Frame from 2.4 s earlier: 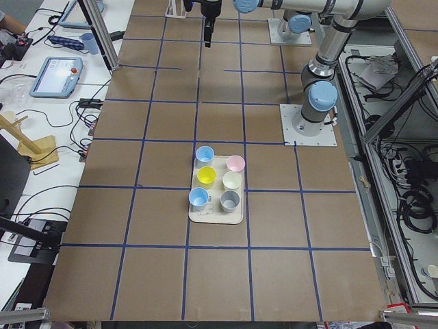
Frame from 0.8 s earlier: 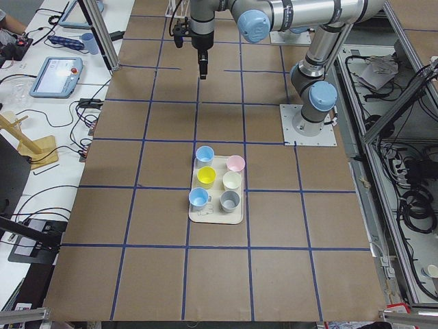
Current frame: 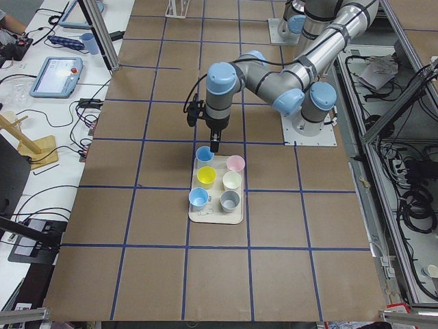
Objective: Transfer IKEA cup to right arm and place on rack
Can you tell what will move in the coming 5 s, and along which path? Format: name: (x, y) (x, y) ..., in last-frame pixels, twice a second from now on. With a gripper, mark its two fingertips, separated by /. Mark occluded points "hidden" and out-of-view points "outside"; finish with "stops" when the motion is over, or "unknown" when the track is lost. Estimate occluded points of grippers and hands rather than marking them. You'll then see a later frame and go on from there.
grey cup: (230, 202) (230, 202) (230, 202) (230, 202) hidden hidden hidden hidden hidden (204, 59) (199, 37)
robot's left gripper: (214, 151)/(216, 132) (223, 197)/(226, 177) (228, 218)/(231, 197) (228, 221)/(230, 200) (226, 217)/(228, 205) (225, 211)/(225, 210) (222, 198)/(222, 197) (213, 148)/(213, 147) (211, 99)/(211, 98) (207, 72)/(207, 71) (201, 46)/(201, 45)
robot's right gripper: outside outside outside outside/(207, 1) outside/(206, 0) outside outside outside outside outside outside

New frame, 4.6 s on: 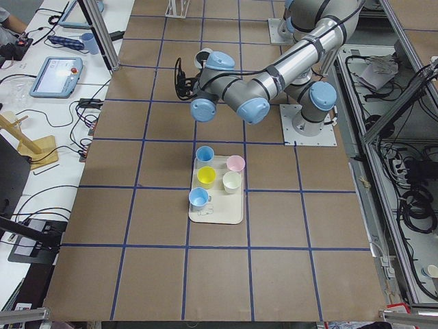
grey cup: (204, 59) (198, 31) (195, 12) (193, 3) hidden hidden hidden hidden hidden hidden hidden
robot's left gripper: (206, 66)/(206, 66) (200, 39)/(200, 38) (195, 12)/(195, 12) (196, 1)/(196, 1) outside outside outside outside (200, 2)/outside (199, 3)/outside (205, 15)/outside

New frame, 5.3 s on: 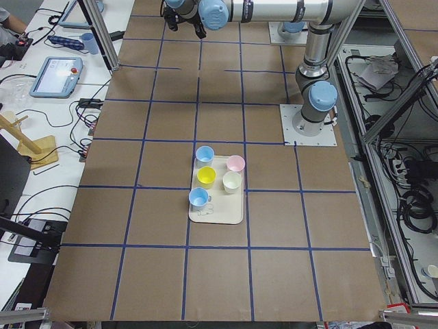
robot's left gripper: (204, 35)/(198, 14) (201, 48)/(198, 34) (200, 52)/(198, 39) (200, 55)/(198, 41) stops

